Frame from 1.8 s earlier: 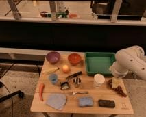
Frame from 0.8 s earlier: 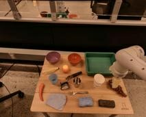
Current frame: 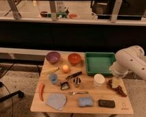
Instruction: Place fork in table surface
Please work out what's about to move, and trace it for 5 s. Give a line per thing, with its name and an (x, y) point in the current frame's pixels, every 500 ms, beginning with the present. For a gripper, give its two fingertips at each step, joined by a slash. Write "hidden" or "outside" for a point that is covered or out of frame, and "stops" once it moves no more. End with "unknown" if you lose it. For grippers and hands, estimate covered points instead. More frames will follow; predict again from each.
robot's right gripper: (114, 86)/(110, 69) (114, 86)/(110, 69) (113, 87)/(109, 71) (108, 91)/(103, 73) (106, 95)/(101, 77) (100, 99)/(94, 81) (99, 99)/(93, 81) (94, 100)/(90, 82) (89, 100)/(86, 82) (87, 100)/(83, 83) (86, 100)/(82, 83)

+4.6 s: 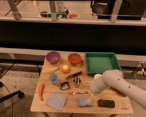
robot's right gripper: (87, 100)/(83, 83) (86, 100)/(82, 83) (84, 99)/(80, 83) (82, 96)/(79, 85) (81, 96)/(78, 85) (80, 96)/(78, 85) (80, 97)/(78, 85) (80, 96)/(77, 85) (80, 97)/(77, 86) (79, 96)/(77, 87) (79, 95)/(77, 88)

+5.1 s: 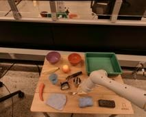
metal fork: (78, 93) (78, 93) (78, 93) (78, 91) (78, 89) (78, 87) (79, 87) (79, 88) (79, 89) (79, 91) (79, 92)
robot's right gripper: (79, 95)/(77, 88) (79, 94)/(77, 90) (79, 93)/(78, 90) (79, 92)/(78, 88) (80, 90)/(79, 86) (80, 89)/(79, 85) (80, 89)/(79, 85) (80, 89)/(79, 85) (80, 90)/(79, 87) (80, 92)/(79, 88) (80, 92)/(79, 89)

